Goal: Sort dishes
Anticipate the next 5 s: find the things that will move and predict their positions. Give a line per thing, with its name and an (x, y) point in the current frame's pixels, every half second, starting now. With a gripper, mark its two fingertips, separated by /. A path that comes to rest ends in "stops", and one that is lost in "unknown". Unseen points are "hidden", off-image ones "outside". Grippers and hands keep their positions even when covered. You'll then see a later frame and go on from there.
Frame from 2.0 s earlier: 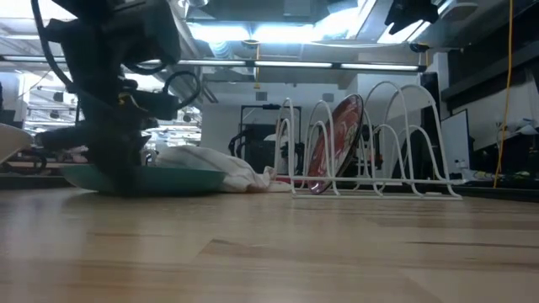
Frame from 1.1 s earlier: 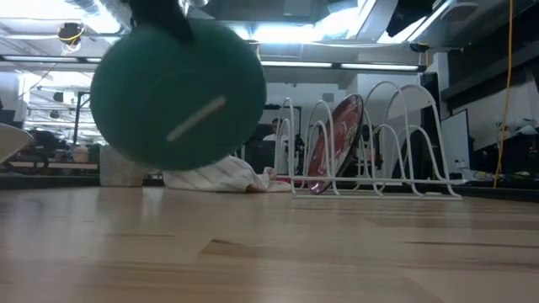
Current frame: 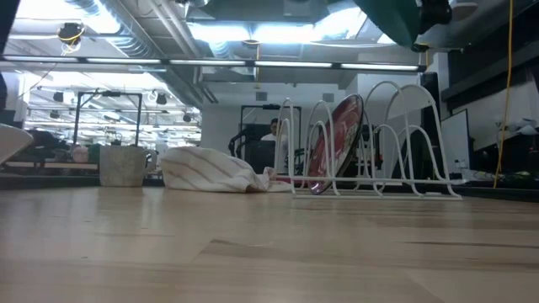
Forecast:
green plate: (381, 0) (372, 30) (387, 77) (393, 89) (387, 93) (379, 93) (374, 89) (371, 90) (373, 100) (383, 129) (390, 135)
white wire dish rack: (371, 146) (372, 146) (376, 146) (375, 146) (370, 146) (363, 146) (362, 146) (360, 146) (359, 146) (354, 146) (353, 146)
robot's left gripper: outside outside (374, 23)/(374, 23) (372, 37)/(378, 27) (365, 42)/(371, 32) (352, 50)/(354, 43) (337, 52)/(340, 46) (331, 60)/(337, 47) (336, 63)/(347, 52) (343, 65)/(355, 55) (357, 30)/(368, 19)
robot's right gripper: (424, 31)/(424, 23) (425, 29)/(426, 22) (421, 32)/(421, 25) (419, 33)/(420, 26) (418, 34)/(419, 27) (408, 61)/(409, 58) (408, 86)/(409, 80) (403, 85)/(405, 79) (403, 85)/(404, 80) (390, 75)/(392, 72) (393, 74)/(394, 70)

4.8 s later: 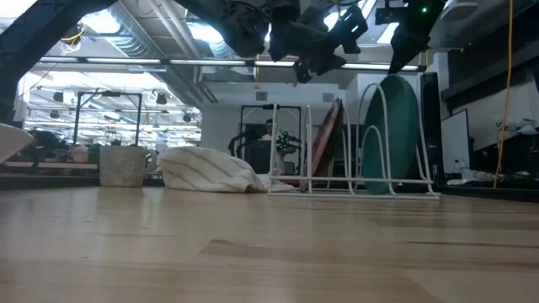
white plate: (0, 146) (0, 146) (0, 146) (0, 146) (0, 148) (0, 152) (0, 158) (0, 159) (4, 160) (21, 162) (21, 162)
robot's left gripper: (348, 58)/(360, 47) (310, 17)/(316, 4) outside outside outside outside outside outside (17, 156)/(18, 153) (208, 147)/(208, 147) (86, 67)/(86, 67)
robot's right gripper: (392, 75)/(393, 72) (397, 61)/(398, 58) (382, 34)/(378, 37) (393, 8)/(381, 16) (407, 7)/(386, 19) (368, 34)/(349, 46) outside/(301, 15) (285, 47)/(282, 54) (282, 65)/(278, 70) (274, 68)/(273, 72) (284, 73)/(278, 76)

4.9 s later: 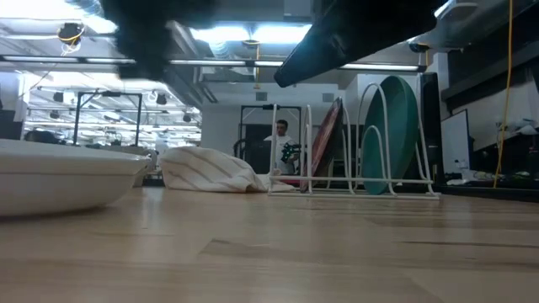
white plate: (21, 162) (21, 162) (21, 162) (24, 161) (25, 161) (25, 161) (25, 161) (26, 161) (26, 161) (17, 161) (8, 154)
robot's left gripper: (157, 79)/(157, 79) outside outside outside outside outside outside outside outside outside outside

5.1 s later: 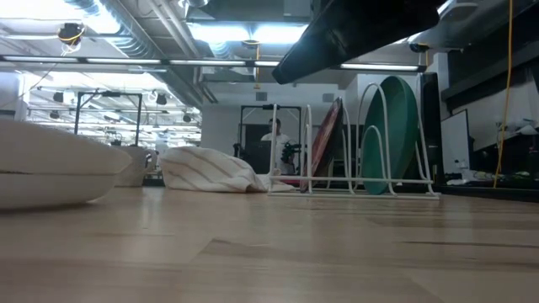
white plate: (7, 151) (32, 134) (57, 117) (106, 117) (126, 113) (118, 108) (120, 103) (141, 106) (149, 110) (156, 105) (165, 88)
white plate: (2, 191) (30, 190) (59, 189) (109, 191) (131, 193) (120, 194) (123, 193) (143, 193) (150, 193) (158, 193) (164, 194)
robot's left gripper: outside outside outside (59, 70)/(59, 69) (72, 53)/(71, 53) (75, 56)/(60, 43) (77, 96)/(42, 75) (88, 92)/(83, 90) (92, 92)/(88, 90) (93, 94)/(88, 92) (135, 19)/(134, 18)
robot's right gripper: (282, 70)/(276, 74) (171, 20)/(175, 12) (140, 52)/(142, 43) (171, 109)/(165, 94) (180, 121)/(174, 108) (170, 105)/(168, 103) (139, 52)/(138, 51) (140, 48)/(139, 47) (150, 56)/(148, 54) (153, 51)/(147, 45) outside

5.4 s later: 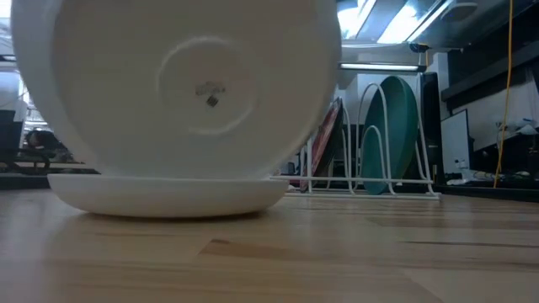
white plate: (176, 50) (228, 13) (348, 0) (356, 22) (350, 50) (352, 89) (355, 131) (357, 141) stops
robot's left gripper: outside outside outside outside outside (352, 34)/(352, 34) (356, 91)/(356, 91) (357, 97)/(361, 92) (356, 92)/(366, 83) (359, 61)/(367, 50) outside
robot's right gripper: outside outside outside outside outside (466, 37)/(455, 29) (459, 64)/(447, 55) (460, 65)/(446, 57) (463, 66)/(448, 58) (464, 66)/(448, 58) (475, 58)/(454, 57)

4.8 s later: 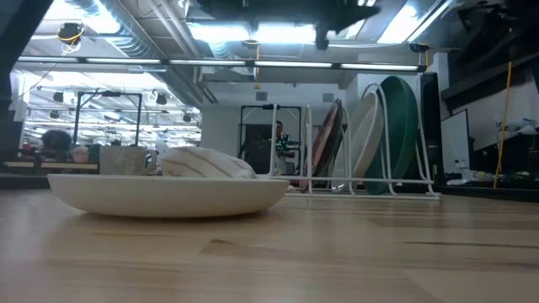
white plate: (168, 195) (168, 195) (168, 195) (168, 195) (168, 195) (168, 195) (168, 195) (171, 195) (176, 194) (178, 169) (179, 136)
robot's left gripper: (381, 7)/outside (355, 30)/(358, 3) (201, 60)/(183, 38) (115, 119)/(83, 115) (106, 162)/(76, 166) (100, 164)/(68, 168) (115, 158)/(87, 164) (85, 173)/(51, 182) (104, 194)/(79, 207) (112, 200)/(110, 200) (271, 57)/(271, 56)
robot's right gripper: (482, 64)/(460, 61) (477, 52)/(449, 59) (467, 97)/(436, 104) (462, 119)/(425, 125) (464, 124)/(426, 130) (458, 125)/(422, 130) (458, 126)/(422, 131) (458, 127)/(422, 131) (458, 128)/(422, 131) (458, 127)/(422, 131) (413, 55)/(386, 60)

